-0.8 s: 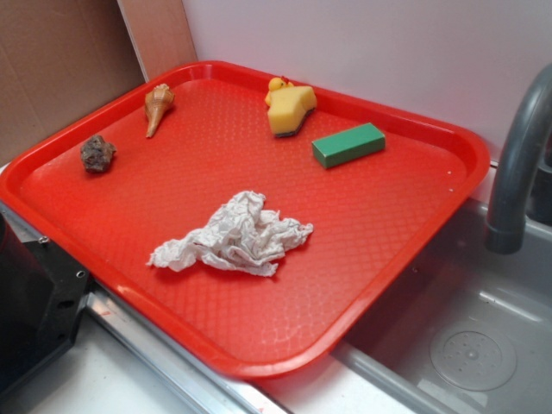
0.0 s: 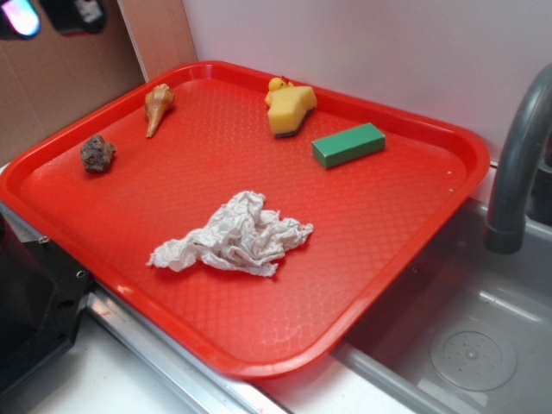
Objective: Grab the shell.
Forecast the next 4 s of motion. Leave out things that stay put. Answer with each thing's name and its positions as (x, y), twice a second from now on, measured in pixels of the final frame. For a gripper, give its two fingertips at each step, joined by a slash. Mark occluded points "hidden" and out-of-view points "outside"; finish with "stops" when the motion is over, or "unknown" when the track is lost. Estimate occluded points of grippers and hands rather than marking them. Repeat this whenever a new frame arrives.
tan spiral seashell: (158, 106) (158, 106) (158, 106) (158, 106) (158, 106) (156, 107) (154, 109) (147, 109) (129, 85)
robot's right gripper: (39, 31)/(91, 27) (104, 57)/(158, 51) (107, 57)/(161, 51) (115, 74)/(168, 63) (136, 87)/(187, 78) (127, 96)/(176, 89) (127, 100)/(176, 93) (142, 110)/(175, 104) (125, 77)/(160, 70)

